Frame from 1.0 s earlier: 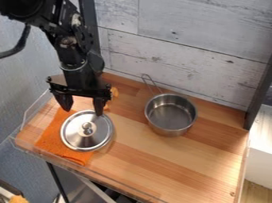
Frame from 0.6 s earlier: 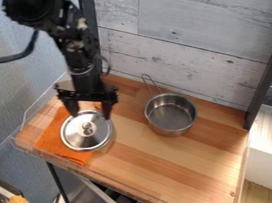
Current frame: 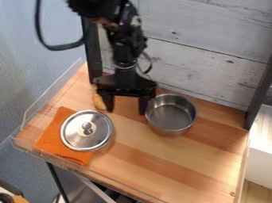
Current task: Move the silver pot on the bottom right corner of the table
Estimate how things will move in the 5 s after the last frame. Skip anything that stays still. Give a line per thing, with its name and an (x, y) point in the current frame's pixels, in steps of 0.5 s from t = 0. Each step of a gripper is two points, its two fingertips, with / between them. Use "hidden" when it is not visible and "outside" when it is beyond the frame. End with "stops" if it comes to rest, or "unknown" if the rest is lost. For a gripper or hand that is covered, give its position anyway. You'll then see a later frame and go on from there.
silver pot: (170, 114) (170, 114) (170, 114) (173, 113) (176, 113) (174, 113) (173, 117) (177, 144) (181, 156) (186, 165) (190, 174)
black robot gripper: (110, 112)/(142, 115) (129, 112)/(160, 113) (139, 117)/(167, 118) (143, 120)/(159, 120) (148, 122)/(156, 121) (146, 120)/(153, 119) (142, 125)/(150, 125) (144, 151)/(152, 150) (144, 162)/(157, 163) (144, 169)/(163, 172) (144, 176)/(170, 180)

